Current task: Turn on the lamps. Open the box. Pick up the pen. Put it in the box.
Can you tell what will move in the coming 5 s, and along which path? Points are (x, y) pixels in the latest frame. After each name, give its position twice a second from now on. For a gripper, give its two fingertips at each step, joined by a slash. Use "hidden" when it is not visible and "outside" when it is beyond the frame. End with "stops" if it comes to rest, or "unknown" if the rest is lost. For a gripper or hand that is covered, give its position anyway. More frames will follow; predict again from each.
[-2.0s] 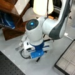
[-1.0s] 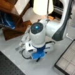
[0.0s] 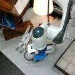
black pen: (40, 57) (40, 57) (40, 57) (41, 56) (42, 55) (43, 52) (47, 45) (57, 44) (69, 46) (73, 49) (74, 53)
gripper: (37, 57)/(47, 54) (36, 58)/(46, 56) (37, 58)/(45, 56) (40, 57)/(42, 56) (40, 56)/(42, 55) (42, 52)/(43, 51) (46, 45)/(48, 45) (57, 44)/(58, 45) (69, 46)/(71, 47) outside outside

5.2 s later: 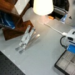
black pen: (74, 54) (74, 57) (74, 59) (74, 60) (74, 61) (74, 62) stops
gripper: outside outside outside outside outside (73, 57)/outside (72, 53)/outside (70, 47)/outside (62, 41)/outside (51, 35)/(62, 39) (46, 32)/(56, 37)

